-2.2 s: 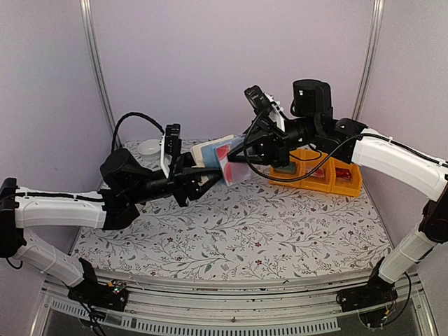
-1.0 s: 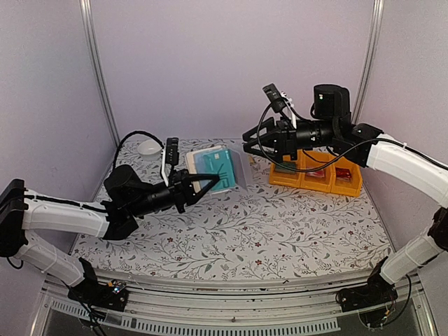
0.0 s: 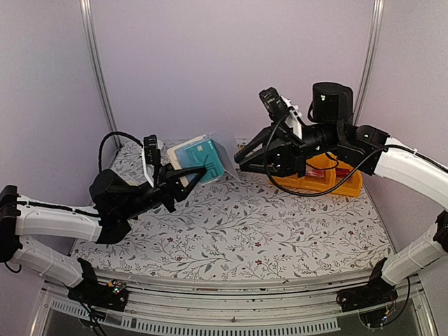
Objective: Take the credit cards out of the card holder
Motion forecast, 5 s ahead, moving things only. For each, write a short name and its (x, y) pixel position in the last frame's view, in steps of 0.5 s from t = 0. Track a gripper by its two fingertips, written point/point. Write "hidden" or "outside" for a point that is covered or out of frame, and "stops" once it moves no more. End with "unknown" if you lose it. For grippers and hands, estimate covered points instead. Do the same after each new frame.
cream card holder with clear sleeves: (198, 160) (196, 161) (196, 162) (195, 165) (194, 166) (195, 163) (197, 162) (199, 161) (200, 157) (202, 156) (205, 154)
white card with red circles: (226, 161) (220, 159) (218, 161) (218, 169) (211, 173) (210, 169) (212, 168) (214, 168) (215, 164) (217, 163) (221, 161)
teal VIP card: (205, 161) (203, 163) (201, 165) (201, 170) (199, 172) (200, 168) (202, 168) (205, 167) (205, 163) (208, 162) (211, 161)
left gripper: (206, 169)/(204, 167) (204, 171)/(201, 169) (204, 174)/(201, 171) (206, 179)/(203, 176) (204, 181)/(202, 178) (203, 177)/(200, 174) (204, 177)/(202, 174) (206, 176)/(203, 173) (207, 173)/(204, 170) (209, 171)/(206, 169) (212, 170)/(209, 167)
right gripper: (240, 167)/(234, 158) (242, 170)/(238, 162) (234, 162)/(232, 155) (222, 164)/(220, 157) (213, 171)/(216, 160) (213, 166)/(217, 156) (216, 166)/(220, 155) (219, 166)/(222, 155) (219, 163)/(223, 152) (221, 162)/(225, 150) (225, 160)/(229, 149)

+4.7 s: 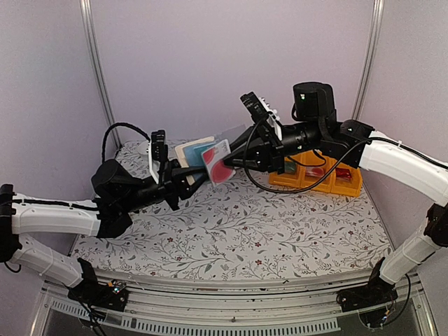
cream card holder with clear sleeves: (204, 155) (206, 153) (208, 154) (207, 154) (205, 153) (205, 153) (207, 154) (197, 152) (187, 152) (177, 152) (170, 153)
white card with red circles: (218, 162) (223, 160) (223, 160) (227, 158) (230, 153) (235, 150) (241, 149) (282, 131) (312, 137) (315, 160) (315, 171)
teal VIP card: (209, 162) (212, 160) (212, 160) (212, 159) (212, 157) (214, 155) (217, 155) (203, 153) (192, 153) (183, 153) (176, 154)
left gripper: (211, 171)/(208, 168) (213, 169)/(211, 166) (213, 169)/(210, 167) (212, 168)/(210, 166) (211, 166)/(209, 164) (211, 165)/(208, 162) (211, 165)/(208, 162) (203, 160)/(200, 159) (194, 160)/(191, 159) (184, 160)/(181, 158) (177, 160)/(175, 159)
right gripper: (223, 162)/(227, 150) (227, 159)/(231, 148) (236, 160)/(237, 151) (240, 159)/(241, 151) (243, 152)/(243, 147) (245, 148)/(246, 145) (247, 147)/(247, 144) (284, 130)/(284, 127) (315, 137)/(316, 134) (319, 161)/(320, 157) (316, 171)/(316, 167)

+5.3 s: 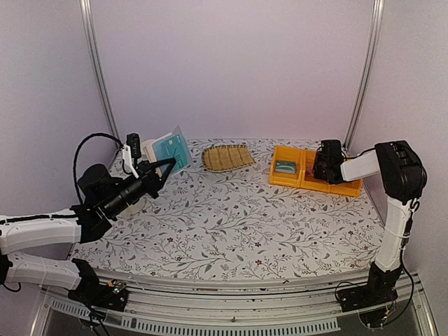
cream card holder with clear sleeves: (167, 153) (165, 153) (166, 153) (166, 153) (169, 152) (173, 151) (177, 151) (181, 150) (183, 151) (185, 152) (185, 154)
teal VIP card: (174, 154) (172, 153) (172, 153) (172, 153) (176, 152) (180, 151) (184, 150) (188, 149) (191, 151) (192, 153) (192, 155)
left gripper: (175, 161)/(172, 160) (173, 160)/(170, 159) (173, 160)/(170, 159) (173, 160)/(170, 159) (177, 159)/(174, 158) (181, 158)/(178, 157) (185, 157)/(182, 156) (189, 156)/(186, 155) (192, 159)/(189, 157) (193, 160)/(190, 158) (193, 163)/(190, 161)
right gripper: (314, 172)/(315, 168) (314, 173)/(314, 169) (313, 173)/(314, 169) (314, 174)/(315, 166) (290, 168)/(290, 160) (265, 161)/(265, 153) (240, 154)/(239, 147) (216, 147)/(214, 141) (208, 148)/(205, 142) (206, 148)/(204, 143) (204, 150)/(202, 144)

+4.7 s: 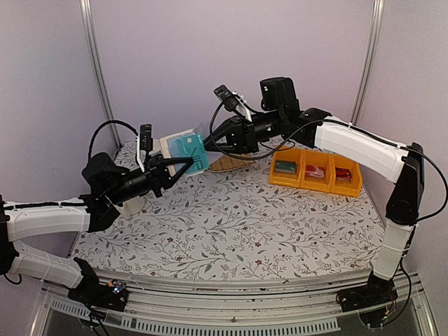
teal VIP card: (193, 153) (192, 156) (191, 159) (189, 157) (193, 153) (196, 158) (201, 156) (207, 153) (211, 151) (214, 150) (218, 150)
right gripper: (205, 148)/(203, 143) (204, 151)/(202, 145) (203, 154)/(201, 148) (204, 159)/(200, 153) (202, 155)/(201, 151) (205, 159)/(204, 156) (210, 157)/(209, 154) (215, 154)/(215, 151) (219, 151)/(219, 148) (223, 147)/(222, 144) (227, 147)/(227, 145)

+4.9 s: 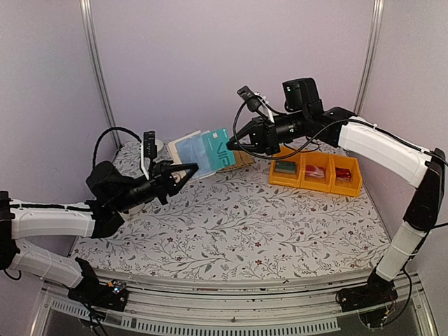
cream card holder with clear sleeves: (192, 155) (192, 155) (193, 155) (193, 155) (183, 154) (172, 152) (167, 153) (165, 154) stops
teal VIP card: (218, 149) (217, 152) (216, 153) (226, 146) (265, 142) (291, 149) (287, 163) (285, 166) stops
left gripper: (198, 167)/(195, 165) (198, 168)/(195, 165) (197, 169)/(195, 165) (198, 166)/(195, 164) (188, 165)/(185, 163) (177, 164)/(173, 162) (172, 164)/(169, 162) (170, 165)/(167, 163) stops
right gripper: (227, 147)/(227, 144) (226, 149)/(225, 146) (223, 152)/(223, 149) (231, 146)/(230, 143) (267, 143)/(267, 140) (293, 151)/(294, 149) (290, 163)/(290, 159) (285, 168)/(285, 164) (283, 167)/(283, 164) (282, 167)/(282, 164) (279, 169)/(281, 163)

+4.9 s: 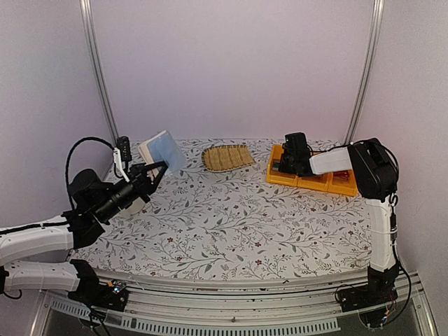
cream card holder with clear sleeves: (162, 154) (164, 155) (170, 159) (172, 155) (174, 154) (182, 158) (189, 158) (190, 155) stops
left gripper: (168, 165)/(165, 163) (169, 167)/(165, 165) (174, 172)/(171, 170) (176, 169)/(173, 167) (178, 166)/(174, 164) (181, 171)/(171, 163) (183, 174)/(169, 161) (182, 171)/(170, 158) (178, 169)/(167, 155) (160, 155)/(158, 142) (176, 161)/(174, 148)
right gripper: (279, 169)/(281, 164) (281, 168)/(283, 159) (274, 151)/(270, 133) (217, 154)/(219, 124) (185, 157)/(187, 140) (188, 161)/(189, 158) (197, 163)/(198, 159) (198, 159)/(198, 156) stops

